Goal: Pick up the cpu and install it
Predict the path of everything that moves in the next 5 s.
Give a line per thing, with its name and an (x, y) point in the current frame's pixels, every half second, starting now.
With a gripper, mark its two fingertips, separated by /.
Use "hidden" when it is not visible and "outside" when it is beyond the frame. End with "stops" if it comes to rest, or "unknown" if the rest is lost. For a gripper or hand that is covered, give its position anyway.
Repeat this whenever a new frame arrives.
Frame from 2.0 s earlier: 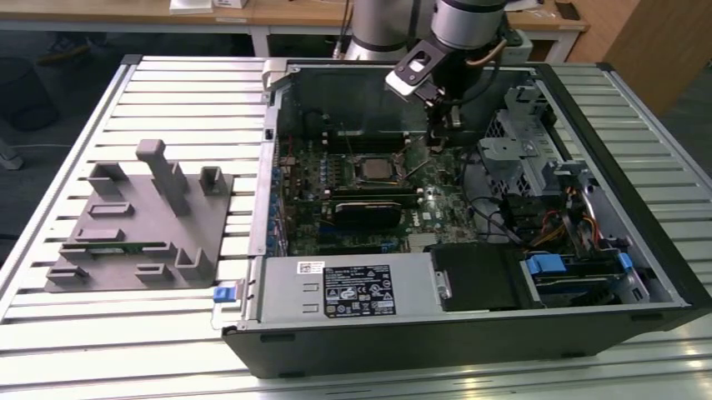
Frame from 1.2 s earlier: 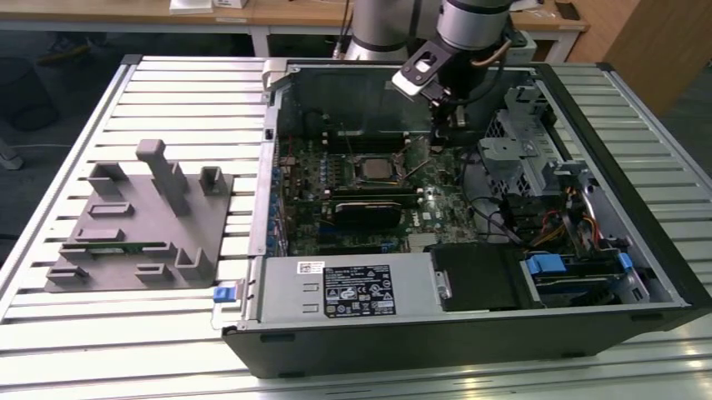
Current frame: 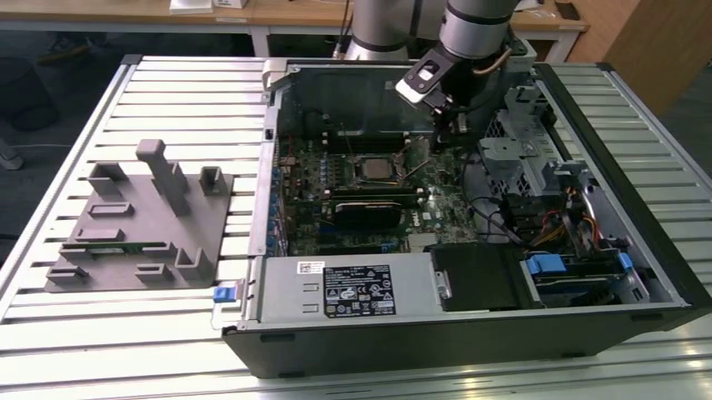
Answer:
gripper: (437, 152)/(437, 151) (435, 152)/(435, 152) (433, 152)/(433, 152) (431, 152)/(431, 152) (431, 152)/(430, 152) (430, 152)/(430, 152) (429, 153)/(429, 152) (427, 153)/(427, 152) (426, 153)/(426, 153) (423, 153)/(423, 153) (419, 154)/(419, 153)

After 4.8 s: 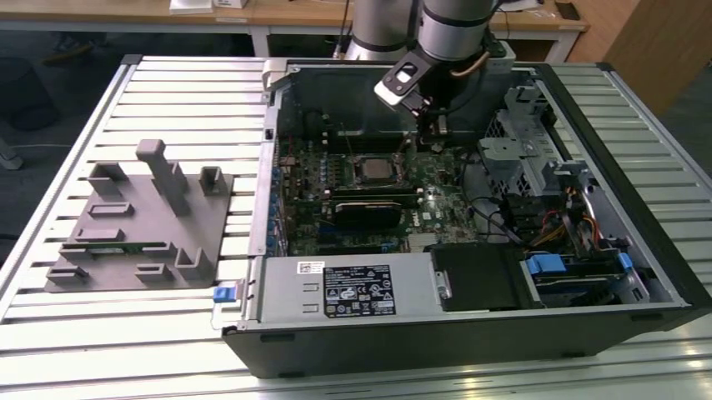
metal CPU socket lever: (408, 164) (407, 164) (405, 163) (404, 163) (402, 162) (398, 162) (394, 163) (391, 164) (388, 166) stops
gripper: (421, 153)/(421, 153) (418, 154)/(418, 153) (416, 154)/(416, 154) (414, 154)/(413, 154) (410, 154)/(410, 154) (407, 155)/(407, 155) (399, 156)/(399, 155) (390, 156)/(390, 156) (385, 157)/(385, 156) (381, 157)/(381, 157) (377, 157)/(377, 157)

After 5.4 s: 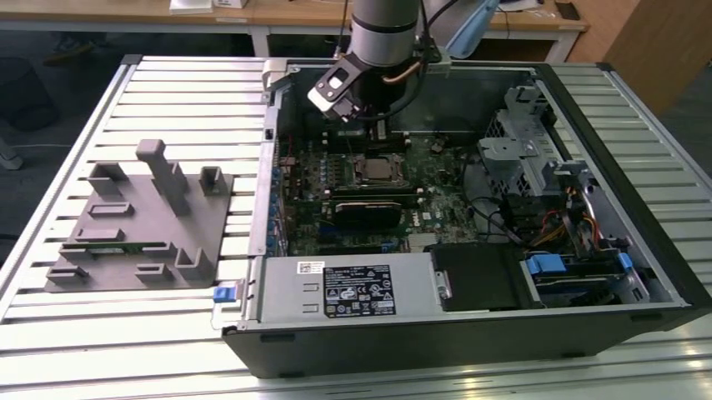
gripper: (372, 158)/(371, 158) (369, 158)/(369, 158) (368, 159)/(368, 159) (365, 162)/(365, 161) (364, 165)/(364, 165) (364, 168)/(364, 168) stops

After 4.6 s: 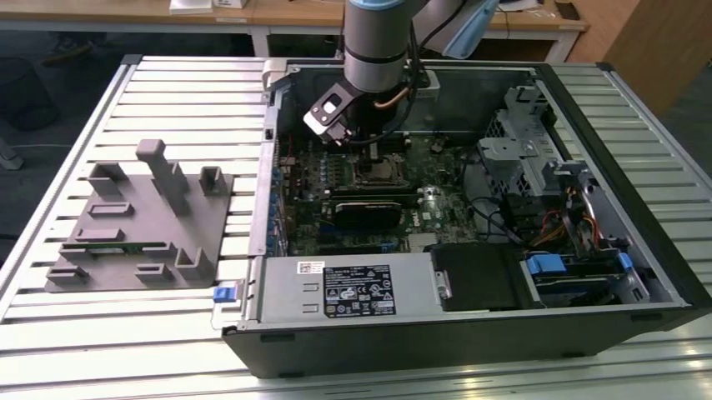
gripper: (365, 173)/(365, 173) (366, 171)/(366, 170) (366, 167)/(366, 166) (369, 167)/(369, 166) (373, 166)/(373, 166) stops

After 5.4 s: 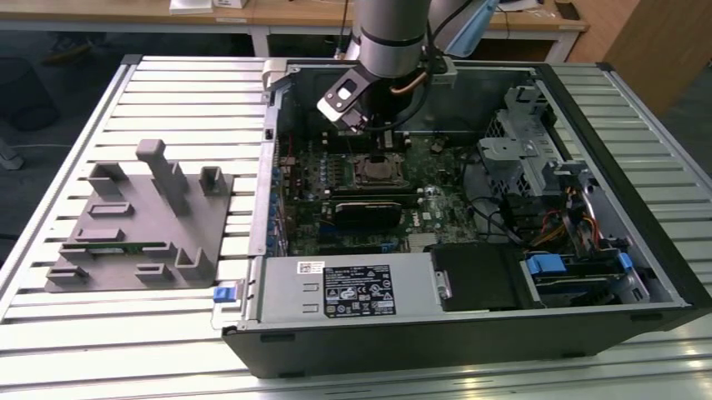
gripper: (377, 164)/(377, 164) (377, 163)/(377, 163) (377, 162)/(377, 162) (377, 160)/(377, 160) (378, 158)/(378, 158) (378, 155)/(378, 154) (379, 146)/(379, 146) (380, 142)/(380, 142) (380, 138)/(380, 138) stops

